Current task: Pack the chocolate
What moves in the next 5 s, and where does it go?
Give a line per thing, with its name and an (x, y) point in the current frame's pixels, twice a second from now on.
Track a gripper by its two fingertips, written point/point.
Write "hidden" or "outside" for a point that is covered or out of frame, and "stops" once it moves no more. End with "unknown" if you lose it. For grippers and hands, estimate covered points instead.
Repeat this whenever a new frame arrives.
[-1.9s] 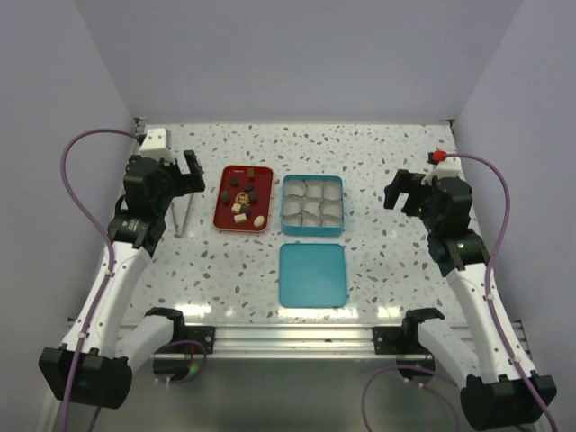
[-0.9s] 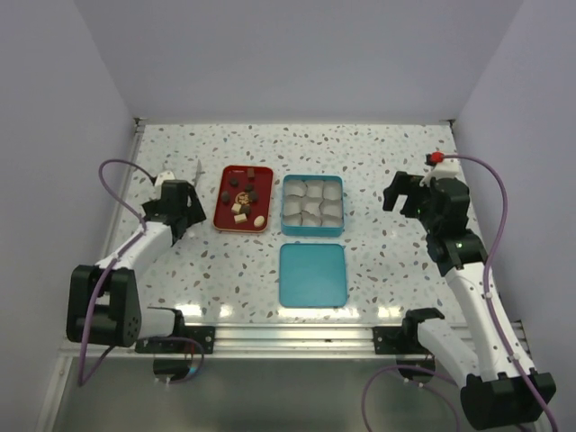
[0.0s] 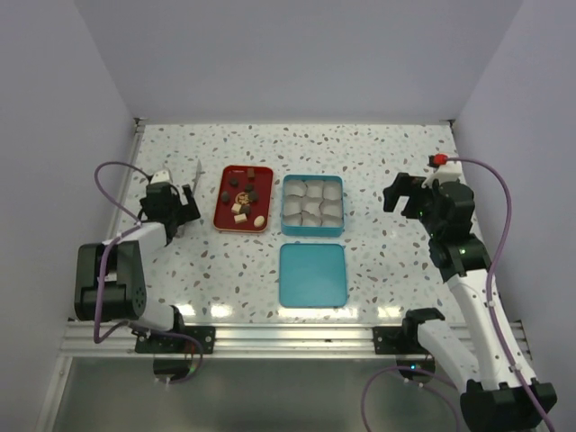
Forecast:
metal tongs: (181, 197) (181, 197) (179, 196) (186, 189) (194, 182) (210, 183) (215, 194) (221, 200) (223, 202) stops
robot's left gripper: (166, 218)/(193, 209) (167, 217)/(195, 210) (173, 211)/(186, 208) (181, 203)/(193, 201) (190, 193)/(202, 192) (201, 195)/(213, 195) (206, 205)/(218, 205) (213, 212)/(225, 212) stops
robot's right gripper: (385, 189)/(419, 191) (385, 189)/(418, 191) (382, 190)/(415, 191) (380, 192)/(413, 193) (380, 192)/(412, 193) (379, 193)/(412, 194) stops

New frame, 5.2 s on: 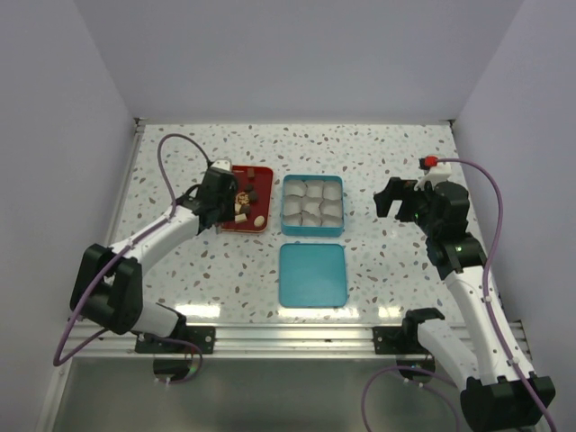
metal tongs: (227, 203) (228, 203) (226, 192) (248, 187) (277, 189) (280, 196) (281, 200) (280, 201) hidden (241, 195) (242, 197)
dark square chocolate: hidden hidden (233, 170) (260, 163) (293, 161) hidden hidden hidden (290, 189) stops
robot's left gripper: (218, 212)/(230, 212) (221, 211)/(228, 211) (221, 201)/(229, 201) (242, 198)/(249, 199) (273, 200)/(280, 203) (272, 200)/(279, 203) (272, 202)/(279, 205) (270, 203)/(281, 207) (266, 200)/(275, 204) (229, 195)/(239, 197) (234, 204)/(244, 206)

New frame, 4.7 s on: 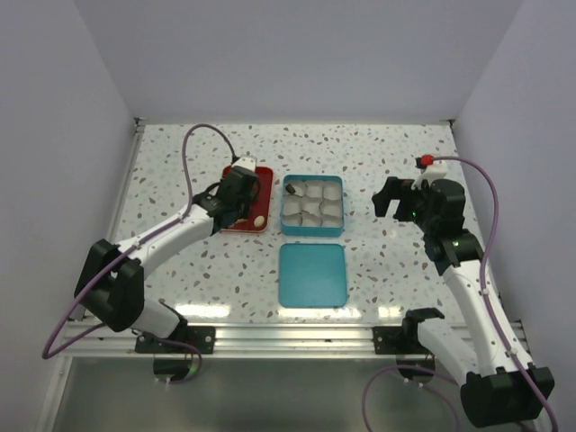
metal tongs: (241, 195) (243, 198) (242, 196) (243, 190) (253, 184) (295, 191) (296, 200) (296, 205) (291, 194) hidden hidden
light brown rectangular chocolate: hidden hidden hidden hidden (263, 158) (313, 167) (313, 178) (314, 188) stops
robot's left gripper: (231, 204)/(241, 206) (235, 205)/(246, 207) (235, 204)/(247, 206) (238, 201)/(246, 202) (243, 192)/(250, 194) (286, 201)/(293, 204) (287, 208)/(294, 211) (285, 210)/(297, 215) (271, 197)/(282, 201) (233, 217)/(244, 219) (232, 217)/(243, 219)

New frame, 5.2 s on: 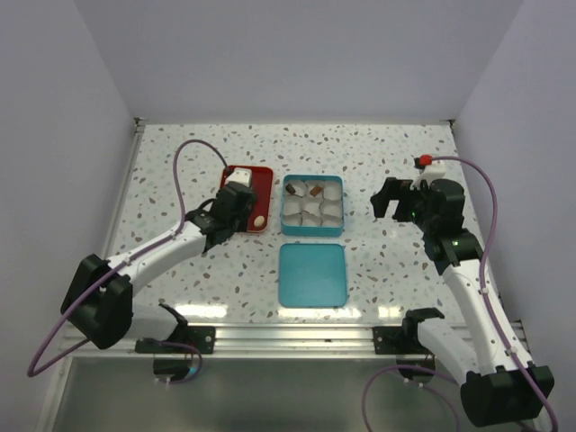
metal tongs: hidden hidden (241, 201) (279, 196) (284, 213) (279, 223) (263, 208) (250, 211) (242, 217) (243, 218) (247, 216)
dark chocolate piece: hidden hidden hidden (294, 171) (300, 190) (294, 205) (291, 209) stops
robot's left gripper: (231, 216)/(241, 218) (233, 214)/(242, 216) (237, 213)/(244, 214) (280, 199)/(288, 203) (273, 223)/(280, 226) (267, 226)/(276, 229) (262, 221)/(271, 224) (231, 214)/(241, 216) (234, 223)/(246, 225) stops

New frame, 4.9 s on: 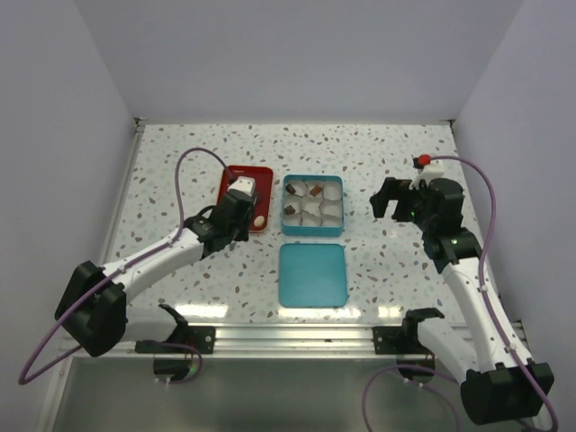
metal tongs: (244, 217) (271, 206) (288, 217) (291, 224) (272, 220) (221, 206) (217, 215) (218, 219) (220, 220) (222, 214) (243, 212)
dark chocolate piece: (254, 195) (288, 178) (307, 192) (310, 201) (308, 205) stops
dark oval chocolate: hidden hidden (229, 195) (229, 195) (229, 195) hidden hidden hidden hidden hidden (259, 184)
robot's left gripper: (236, 226)/(245, 228) (259, 214)/(268, 217) (281, 228)/(289, 233) (281, 230)/(290, 235) (277, 226)/(286, 231) (219, 213)/(230, 214) (215, 222)/(227, 223) (212, 226)/(226, 226) (215, 230)/(226, 230) (216, 225)/(225, 225) (245, 226)/(254, 230)

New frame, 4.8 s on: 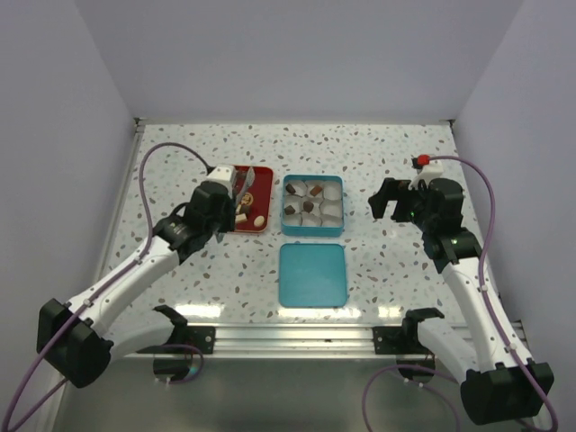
metal tongs: (232, 203) (256, 223) (265, 235) (269, 241) (267, 240) (260, 233) (238, 224) (228, 230) (227, 233) stops
dark oval chocolate: (244, 175) (278, 194) (287, 210) (293, 218) stops
robot's left gripper: (225, 214)/(235, 216) (248, 234)/(257, 238) (252, 245)/(261, 249) (256, 249)/(265, 253) (254, 248)/(264, 253) (251, 244)/(260, 248) (227, 225)/(237, 226) (216, 233)/(227, 234) (216, 237)/(227, 238) stops

